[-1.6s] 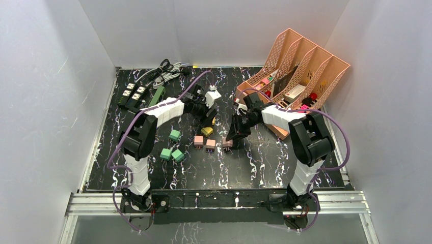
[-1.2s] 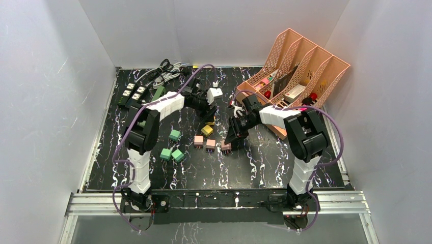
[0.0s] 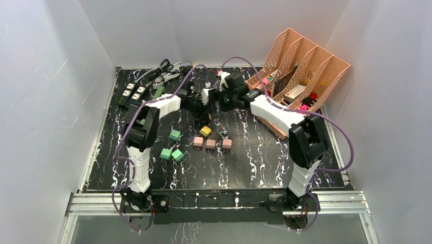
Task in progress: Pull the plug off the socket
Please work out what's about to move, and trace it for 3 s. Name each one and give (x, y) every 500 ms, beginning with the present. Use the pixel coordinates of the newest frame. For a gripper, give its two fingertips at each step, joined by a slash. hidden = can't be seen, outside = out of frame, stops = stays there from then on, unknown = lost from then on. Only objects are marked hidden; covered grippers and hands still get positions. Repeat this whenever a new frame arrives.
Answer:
yellow plug adapter: (207, 118) (190, 119) (184, 123) (187, 125) stops
left gripper: (209, 118)/(202, 120) (193, 117)/(187, 118) (187, 120)/(180, 123) (190, 118)/(181, 122) (188, 114)/(179, 119) (185, 110)/(176, 115) (181, 106)/(172, 111)
right gripper: (211, 107)/(215, 113) (197, 113)/(202, 116) (197, 118)/(212, 121) (198, 122)/(215, 125) (198, 117)/(213, 120) (199, 110)/(211, 112) (199, 102)/(209, 104)

